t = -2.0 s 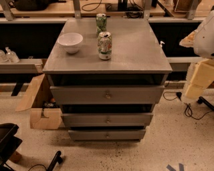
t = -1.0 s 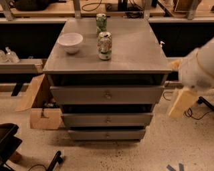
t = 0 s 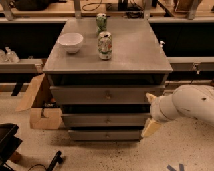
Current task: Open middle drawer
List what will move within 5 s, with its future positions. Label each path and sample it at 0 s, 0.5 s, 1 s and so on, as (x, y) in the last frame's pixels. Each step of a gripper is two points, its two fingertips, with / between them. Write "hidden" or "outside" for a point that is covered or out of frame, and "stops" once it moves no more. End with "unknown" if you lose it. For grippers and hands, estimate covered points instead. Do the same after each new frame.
robot gripper: (146, 94)/(143, 136) (146, 94)/(141, 136) (143, 106)/(142, 145) (141, 113)/(143, 150) (139, 111)/(143, 146) (137, 109)/(143, 142) (136, 109)/(142, 141) (133, 109)/(138, 137) (130, 109)/(133, 133) (131, 116)/(132, 128) (131, 119)/(132, 126)

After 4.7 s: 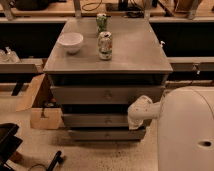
gray drawer with round knob: (107, 117) (107, 118) (107, 120) (107, 120) (107, 121) (107, 122) (107, 123) stops
robot gripper: (131, 118)/(132, 127) (132, 120)/(132, 126) (132, 121)/(133, 126) (132, 122)/(133, 126) (133, 123)/(133, 128) (133, 125)/(134, 129) (134, 126)/(134, 131) (135, 127)/(135, 132) (136, 129)/(136, 134) (135, 124)/(137, 140) (135, 120)/(138, 146)

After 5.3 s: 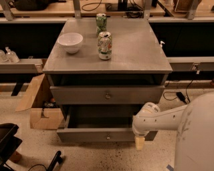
robot gripper: (134, 117)/(139, 150) (135, 125)/(138, 154) (135, 133)/(137, 158) (136, 138)/(137, 150) (136, 140)/(137, 147) (136, 140)/(137, 147) (136, 140)/(137, 147) (136, 140)/(137, 147) (136, 140)/(137, 147) (136, 134)/(139, 161) (136, 129)/(140, 161)

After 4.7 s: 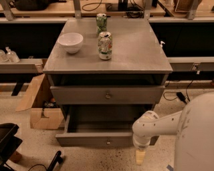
gray drawer with round knob: (107, 127) (107, 127) (107, 127) (107, 127) (107, 127) (107, 127) (107, 127) (107, 127) (107, 128) (107, 130) (108, 132)
robot gripper: (136, 132)/(139, 164) (136, 128)/(140, 160) (136, 123)/(139, 139) (137, 123)/(139, 130) (137, 123)/(138, 127) (134, 124)/(135, 127) (129, 125)/(130, 128) (126, 128)/(127, 131) (127, 132)/(128, 135) (129, 136)/(130, 139) (133, 140)/(134, 143)

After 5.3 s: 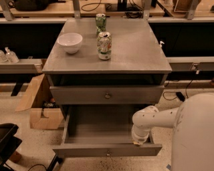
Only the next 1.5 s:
gray drawer with round knob: (108, 133) (108, 133) (108, 135) (108, 137)
robot gripper: (135, 142)/(136, 145) (134, 142)/(136, 145) (134, 139)/(136, 148) (133, 136)/(136, 150)

